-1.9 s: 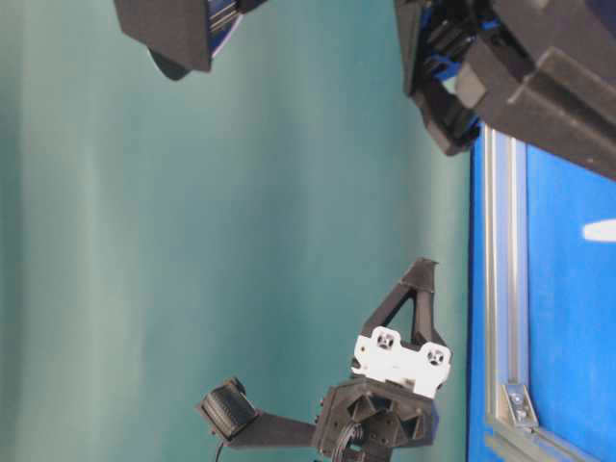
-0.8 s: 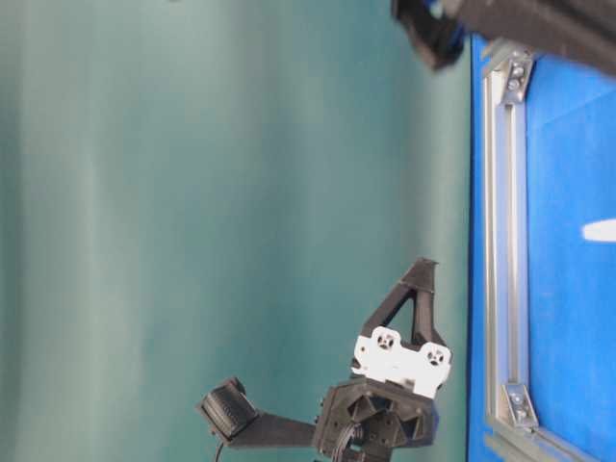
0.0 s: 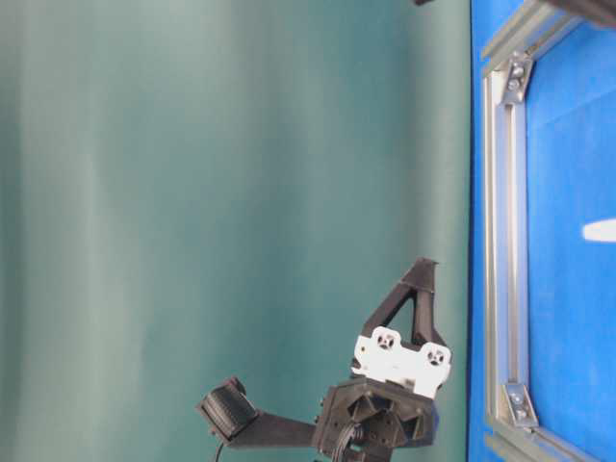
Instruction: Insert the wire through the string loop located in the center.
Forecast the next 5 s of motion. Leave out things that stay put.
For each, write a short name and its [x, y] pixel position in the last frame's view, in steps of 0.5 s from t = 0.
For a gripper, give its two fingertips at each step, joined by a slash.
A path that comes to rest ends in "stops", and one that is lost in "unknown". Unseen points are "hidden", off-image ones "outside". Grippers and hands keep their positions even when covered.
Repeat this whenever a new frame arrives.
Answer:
black USB wire: hidden hidden [594, 141] [595, 141] [595, 141] [595, 142] [604, 163] hidden [613, 279] stops
left gripper: [425, 260]/[432, 262] [425, 260]/[432, 262] [425, 260]/[432, 262] [425, 260]/[432, 262] [425, 260]/[432, 262] [425, 260]/[432, 262] [425, 260]/[432, 262] [425, 260]/[432, 262] [425, 260]/[432, 262] [434, 258]/[441, 260] [497, 257]/[507, 260]
right gripper: outside outside [577, 72]/[588, 66] [579, 72]/[590, 66] [579, 73]/[589, 67] [578, 73]/[589, 67] [589, 97]/[600, 91] [614, 185]/[614, 179] [605, 222]/[614, 216] stops

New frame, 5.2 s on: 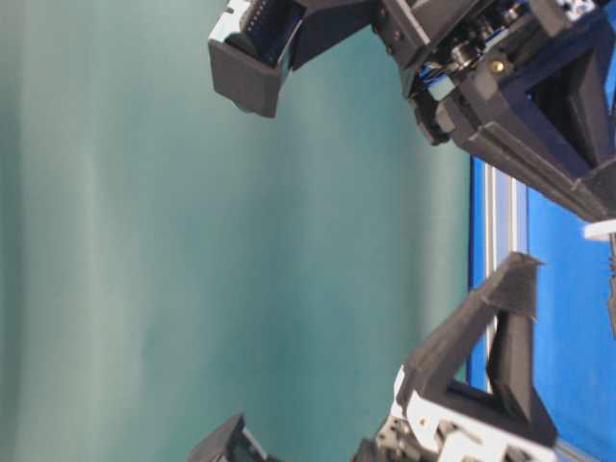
left gripper: [522, 256]/[532, 260] [558, 275]/[574, 282] [546, 270]/[597, 289] [584, 274]/[612, 296] [612, 274]/[614, 298] [614, 272]/[614, 298] [614, 272]/[614, 298] [614, 272]/[614, 298] [614, 273]/[614, 290] [614, 274]/[614, 280] [614, 274]/[614, 280]

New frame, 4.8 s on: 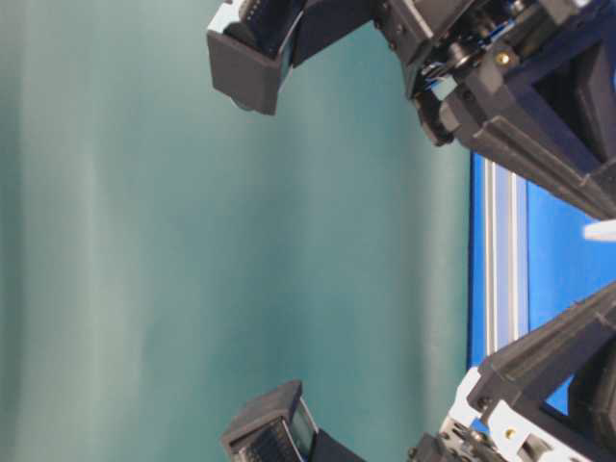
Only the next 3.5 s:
black USB wire: hidden hidden [604, 241] [581, 322] [611, 433] hidden hidden hidden
left gripper: [614, 274]/[614, 280] [614, 274]/[614, 280] [614, 298]/[614, 304] outside outside outside outside outside
right gripper: [614, 223]/[614, 218] [589, 226]/[614, 207] [581, 227]/[614, 204] stops

